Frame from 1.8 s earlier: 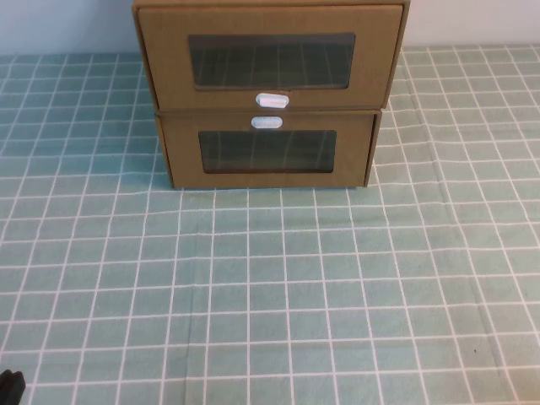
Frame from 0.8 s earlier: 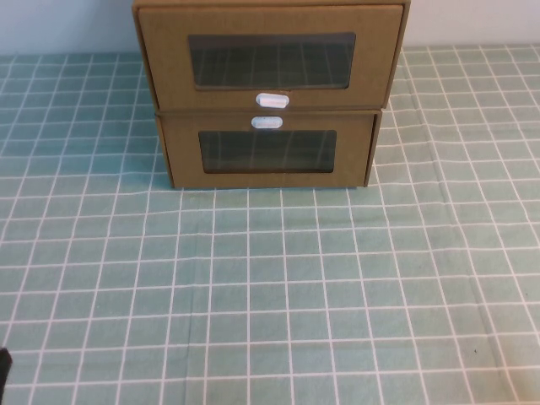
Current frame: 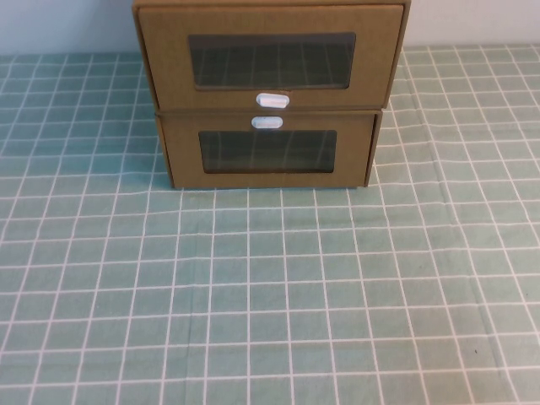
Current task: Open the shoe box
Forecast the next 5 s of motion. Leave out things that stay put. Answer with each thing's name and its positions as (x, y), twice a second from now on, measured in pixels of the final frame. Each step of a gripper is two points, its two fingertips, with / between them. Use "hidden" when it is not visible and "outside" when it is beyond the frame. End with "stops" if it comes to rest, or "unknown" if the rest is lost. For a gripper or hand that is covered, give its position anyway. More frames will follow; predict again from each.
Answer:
brown cardboard shoe box drawer: (271, 57) (271, 57) (271, 57) (271, 57) (272, 60) (275, 66) (277, 71) (277, 71) (277, 70) stops
right gripper: outside outside outside outside (383, 167)/(398, 113) (318, 161)/(327, 110) (268, 154)/(272, 105) (275, 147)/(278, 98) (276, 141)/(279, 110) (278, 129)/(282, 109) (278, 129)/(281, 107)

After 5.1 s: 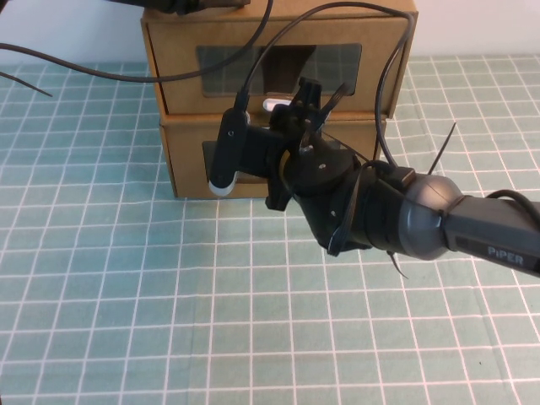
brown cardboard shoe box drawer: (278, 66) (278, 64) (278, 66) (278, 66) (275, 64) (274, 65) (274, 76) (278, 105) (283, 122) (277, 126) (275, 127)
left gripper: (242, 4)/(249, 1) (242, 3)/(249, 0) (242, 4)/(249, 1) (242, 5)/(249, 2) (241, 5)/(247, 2) (242, 5)/(249, 2) (229, 2)/(237, 0) (226, 2)/(235, 0) (226, 2)/(235, 0) outside outside
right gripper: (278, 129)/(281, 106) (275, 129)/(281, 92) (283, 132)/(289, 103) (283, 125)/(290, 94) (281, 118)/(286, 95) (279, 112)/(282, 99) (278, 142)/(280, 132) (285, 203)/(288, 193) (291, 238)/(293, 229) (280, 276)/(301, 227) (418, 243)/(402, 137)

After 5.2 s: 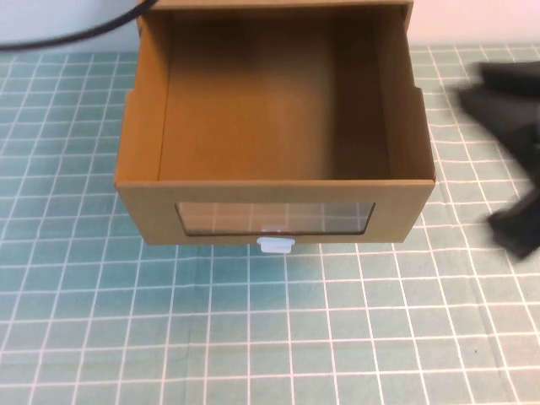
left gripper: outside outside (0, 251)/(4, 264) (0, 251)/(4, 264) outside outside outside (1, 367)/(8, 368) stops

